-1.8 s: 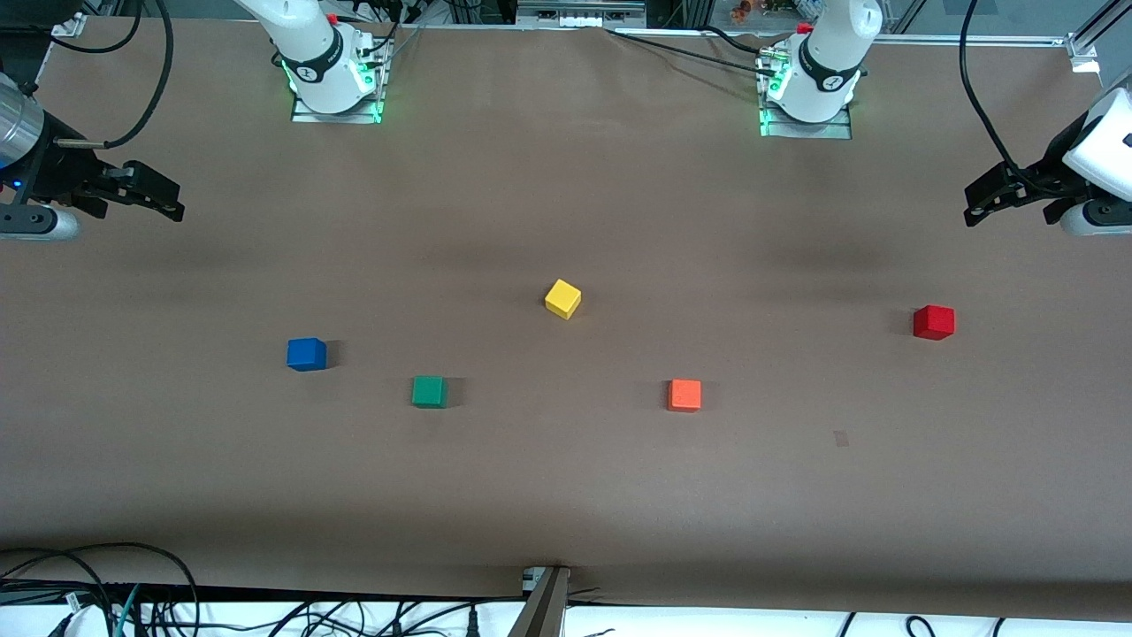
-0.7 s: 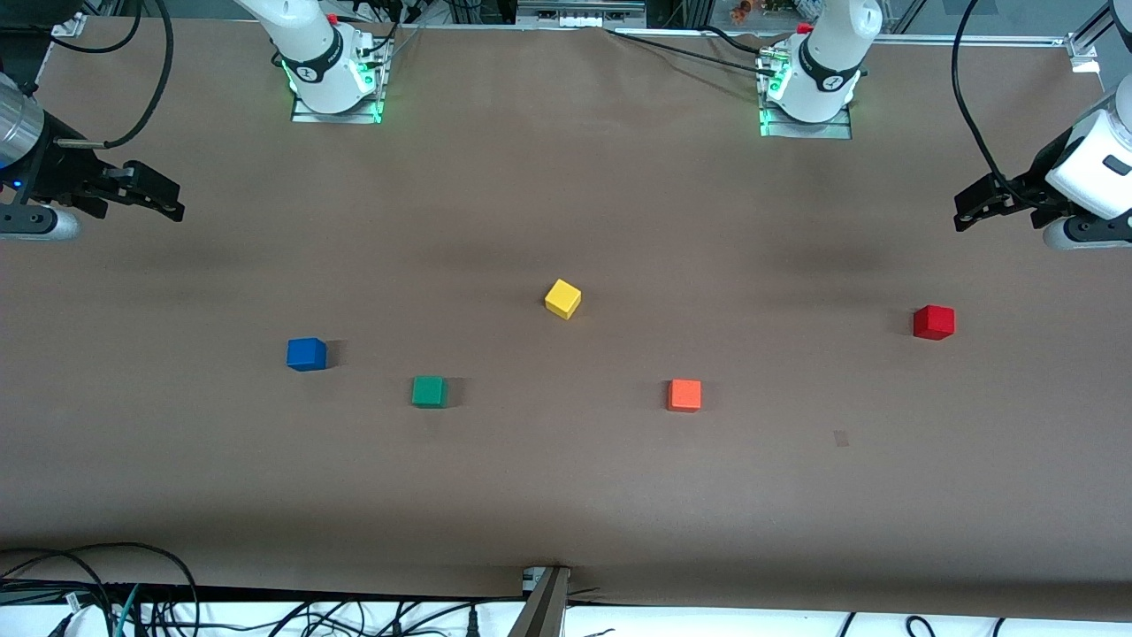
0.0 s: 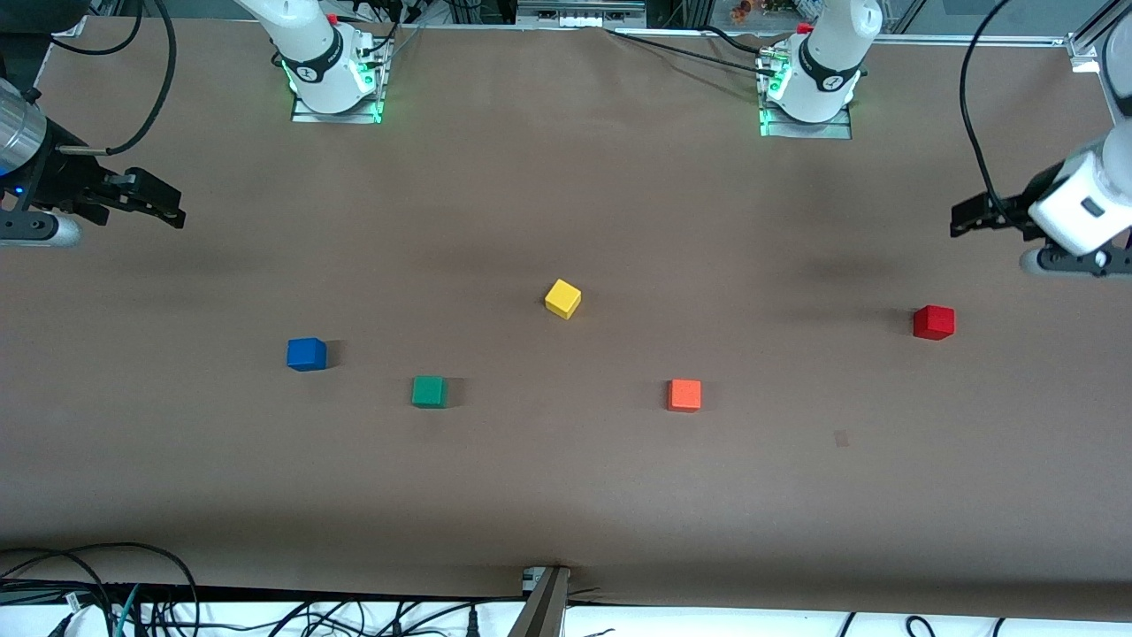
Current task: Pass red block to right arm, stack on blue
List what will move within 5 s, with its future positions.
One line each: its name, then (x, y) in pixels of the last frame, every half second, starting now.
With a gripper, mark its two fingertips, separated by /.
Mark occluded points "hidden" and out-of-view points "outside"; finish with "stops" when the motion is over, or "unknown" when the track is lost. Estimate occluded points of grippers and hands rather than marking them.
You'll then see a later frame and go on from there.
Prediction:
red block: (934, 322) (934, 322) (934, 322) (934, 322) (934, 322) (932, 324) (939, 331) (884, 342) (778, 328) (653, 294) (599, 288)
robot's left gripper: (954, 231)/(1022, 234) (964, 284)/(1025, 293) (935, 322)/(988, 336) (922, 323)/(970, 336) (910, 319)/(955, 329) (913, 322)/(939, 328) (922, 326)/(950, 335) (863, 334)/(888, 352) (755, 311)/(766, 339) (633, 265)/(638, 301) (568, 273)/(567, 311)

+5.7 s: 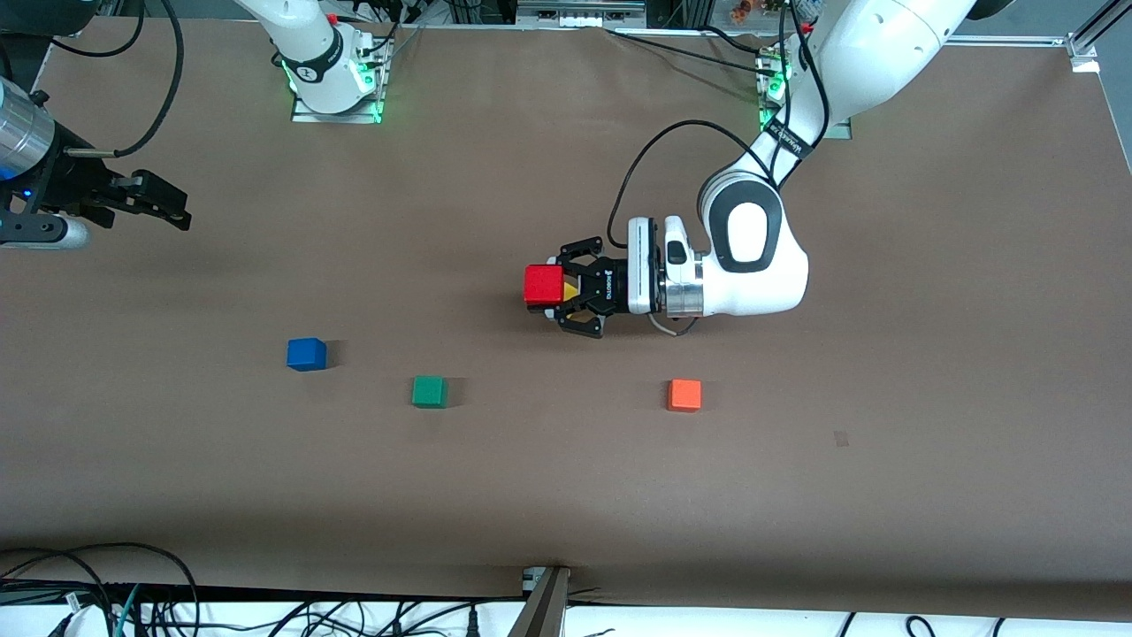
robot's right gripper: (115, 222)/(184, 224) (134, 235)/(202, 235) (209, 240)/(263, 226) (316, 284)/(334, 277) (407, 325)/(404, 316) (505, 338)/(509, 324) (512, 332)/(519, 318) (514, 311)/(520, 296) (523, 295)/(526, 278) (530, 292)/(533, 275) (543, 288)/(546, 276)

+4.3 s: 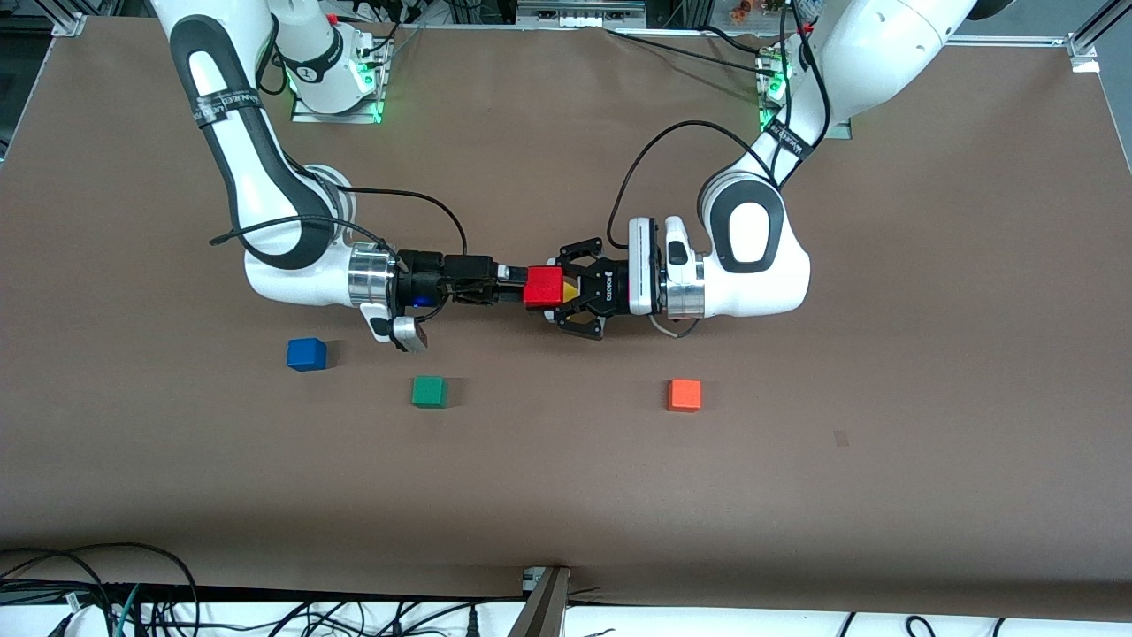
red block: (543, 287) (543, 287) (543, 288) (536, 295) (501, 309) (434, 324) (347, 324) (282, 329) (258, 337) (255, 343) (268, 357)
robot's left gripper: (528, 274)/(527, 309) (528, 274)/(527, 309) (528, 275)/(527, 310) (529, 270)/(528, 313) (535, 263)/(533, 322) (536, 256)/(534, 317) (547, 254)/(548, 315) (550, 252)/(558, 310) (557, 246)/(582, 297) (612, 259)/(659, 295) (739, 290)/(801, 314)
robot's right gripper: (526, 293)/(528, 275) (540, 289)/(544, 274) (543, 288)/(546, 277) (540, 292)/(542, 281) (508, 305)/(510, 295) (434, 322)/(436, 311) (336, 325)/(347, 314) (261, 328)/(283, 318) (244, 335)/(269, 325) (238, 342)/(266, 335) (251, 357)/(280, 351)

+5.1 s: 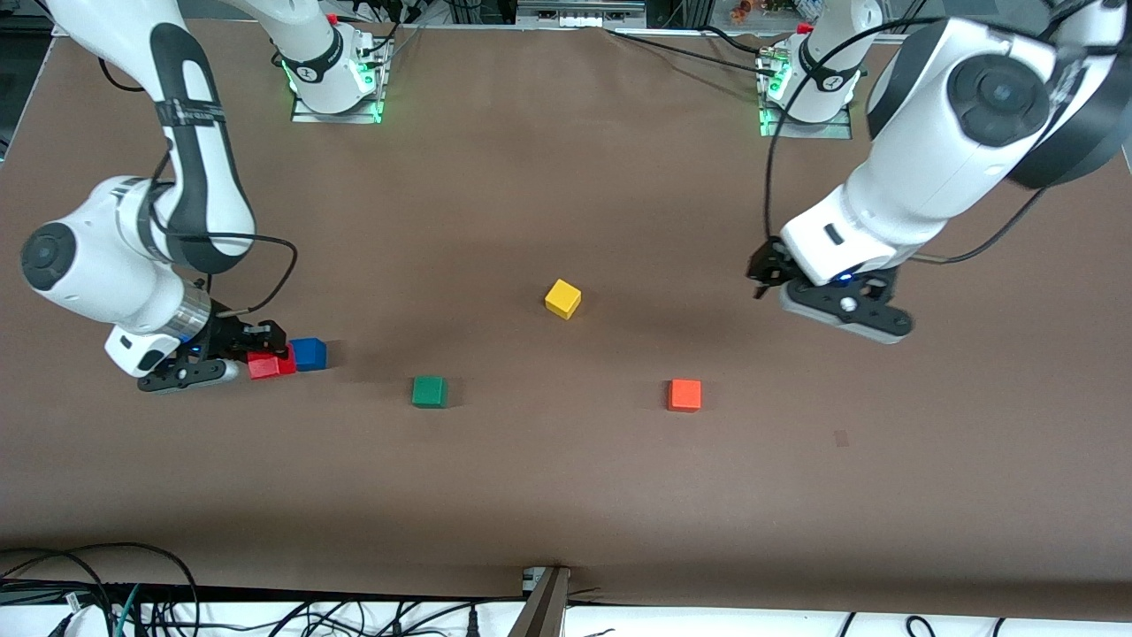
red block: (271, 359) (280, 360) (285, 354) (303, 352) (299, 352) stops
robot's left gripper: (759, 291)/(825, 314) (886, 276)/(965, 287) (940, 288)/(1021, 293) (927, 263)/(1004, 262) (935, 229)/(1007, 224) (940, 229)/(1011, 223) (938, 229)/(1009, 223) stops
robot's right gripper: (254, 359)/(283, 354) (265, 360)/(293, 356) (270, 352)/(298, 349) (287, 350)/(315, 347) (285, 350)/(313, 347) (268, 349)/(297, 346) stops

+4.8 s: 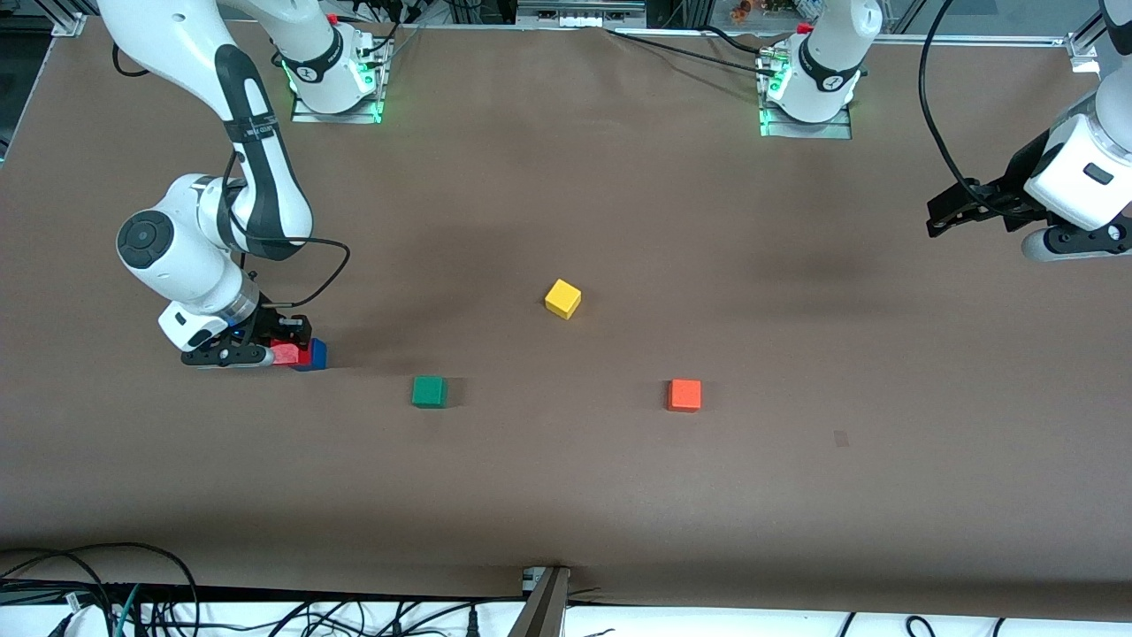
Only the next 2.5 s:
robot's right gripper: (275, 347)/(303, 346) (275, 347)/(303, 346) (274, 347)/(303, 346) (262, 346)/(310, 345) (230, 332)/(279, 331) (143, 274)/(201, 275)

